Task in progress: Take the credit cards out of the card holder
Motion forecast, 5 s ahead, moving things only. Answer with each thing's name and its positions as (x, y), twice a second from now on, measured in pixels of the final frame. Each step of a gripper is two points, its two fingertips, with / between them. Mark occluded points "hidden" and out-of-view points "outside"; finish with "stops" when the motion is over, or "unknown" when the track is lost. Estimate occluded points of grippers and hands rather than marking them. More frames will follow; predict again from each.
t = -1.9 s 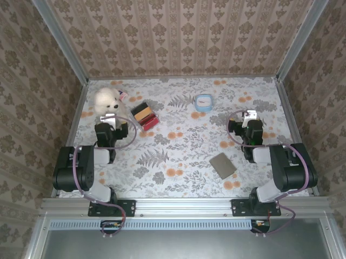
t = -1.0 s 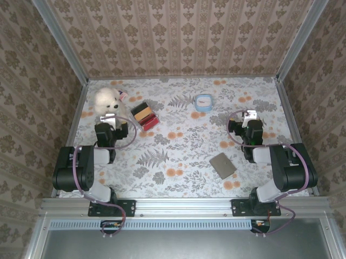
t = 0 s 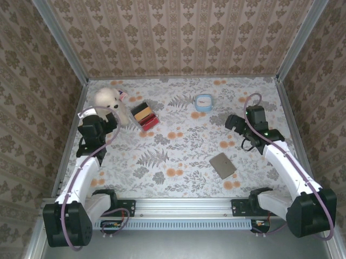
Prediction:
grey card holder: (223, 166) (223, 166) (219, 163) (201, 153) (195, 149) (188, 146) (188, 144) (187, 142) (186, 141) stops
robot's left gripper: (88, 123)/(107, 115) (99, 126)/(118, 120) (100, 126)/(119, 120) (105, 125)/(123, 119) (118, 125)/(134, 118) (143, 130)/(157, 124) (159, 141)/(171, 136) (170, 135)/(178, 132) (173, 138)/(182, 136) (176, 140)/(183, 138) (177, 140)/(182, 138)
robot's right gripper: (230, 121)/(249, 129) (213, 149)/(231, 156) (209, 159)/(227, 166) (183, 142)/(198, 149) (184, 134)/(199, 139) (191, 141)/(200, 144) (184, 147)/(191, 150) (192, 140)/(199, 142) (191, 138)/(197, 141) (189, 136)/(194, 138) (188, 136)/(192, 138)

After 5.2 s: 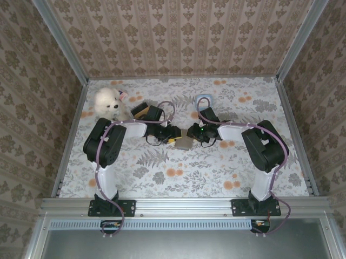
grey card holder: (185, 140) (185, 138) (184, 137) (184, 139) (183, 139) (183, 139) (182, 139) (181, 140) (177, 140) (172, 140) (181, 139)
robot's left gripper: (177, 140)/(182, 137) (179, 138)/(180, 137) (177, 136)/(177, 136) (178, 137)/(178, 137) (177, 137)/(178, 137) (176, 138)/(176, 138) (175, 138)/(176, 138) (164, 136)/(178, 133) (146, 134)/(161, 129) (144, 136)/(158, 131) (161, 135)/(170, 132)
robot's right gripper: (188, 135)/(192, 137) (189, 134)/(194, 137) (188, 134)/(195, 136) (184, 138)/(189, 139) (183, 138)/(190, 140) (193, 139)/(198, 141) (190, 140)/(194, 141) (192, 139)/(193, 139) (185, 135)/(186, 135) (182, 133)/(183, 133) (199, 131)/(200, 131)

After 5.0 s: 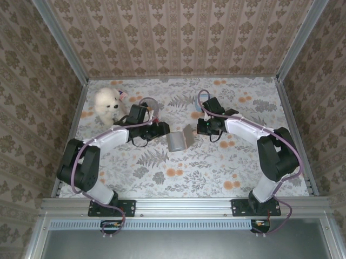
robot's left gripper: (160, 135)/(170, 132) (168, 140)/(175, 137) (169, 140)/(176, 137) (171, 140)/(178, 137) (175, 138)/(180, 135) (179, 136)/(184, 133) (185, 136)/(190, 134) (188, 140)/(193, 137) (185, 139)/(191, 137) (179, 139)/(184, 137) (187, 135)/(189, 134)
robot's right gripper: (199, 131)/(200, 131) (199, 133)/(200, 133) (199, 135)/(200, 135) (198, 136)/(199, 136) (198, 137)/(199, 137) (198, 138)/(199, 138) (198, 139)/(199, 139) (199, 139)/(200, 139) (202, 137)/(205, 138) (200, 129)/(204, 130) (196, 129)/(199, 129)

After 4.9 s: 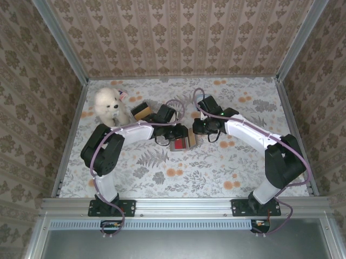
robot's left gripper: (184, 137)/(187, 136) (190, 138)/(191, 138) (190, 137)/(191, 137) (186, 138)/(190, 136) (185, 139)/(188, 137) (184, 139)/(188, 137) (182, 139)/(187, 137) (181, 139)/(185, 137) (181, 139)/(184, 138) (181, 138)/(181, 138) (178, 138)/(178, 138)
robot's right gripper: (195, 130)/(199, 130) (196, 132)/(198, 132) (196, 138)/(199, 138) (197, 140)/(199, 141) (195, 140)/(198, 141) (194, 140)/(197, 141) stops

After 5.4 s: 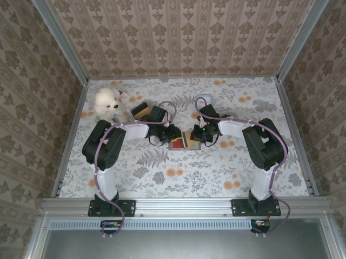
gold card with black stripe: (189, 139) (188, 140) (188, 140) (188, 140) (185, 140) (183, 141) (183, 141) (183, 140) (179, 140) (166, 130) (153, 119)
robot's left gripper: (178, 138)/(181, 137) (180, 138)/(182, 137) (181, 139)/(183, 137) (182, 139)/(182, 139) (179, 139)/(179, 139) (178, 140)/(178, 140) (177, 140)/(178, 140) (178, 139)/(180, 138) (178, 138)/(178, 138) (165, 131)/(165, 131) (144, 107)/(144, 107)
robot's right gripper: (192, 140)/(194, 140) (191, 141)/(193, 142) (191, 141)/(193, 142) (191, 141)/(193, 142) (192, 141)/(194, 142) (193, 140)/(196, 141) (188, 140)/(191, 141) (187, 141)/(190, 142) (187, 141)/(190, 142) (184, 129)/(189, 131) (203, 122)/(218, 127)

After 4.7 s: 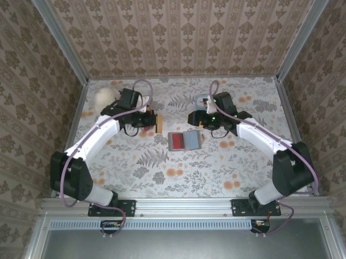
gold card with black stripe: (158, 124) (149, 116) (142, 111) (143, 114) stops
robot's left gripper: (156, 122)/(156, 122) (142, 101)/(142, 101) (142, 106)/(142, 106) (142, 110)/(142, 110) (141, 110)/(145, 114) (131, 98)/(144, 102) (117, 122)/(136, 118) (120, 129)/(138, 121) (142, 132)/(153, 126) (162, 136)/(167, 134) (169, 138)/(171, 137)
robot's right gripper: (188, 121)/(197, 124) (209, 122)/(224, 128) (212, 122)/(227, 129) (212, 124)/(227, 131) (211, 125)/(226, 132) (201, 124)/(216, 128) (178, 137)/(187, 138) (178, 140)/(186, 141) (181, 140)/(185, 141) (181, 142)/(185, 143) (178, 142)/(181, 143)

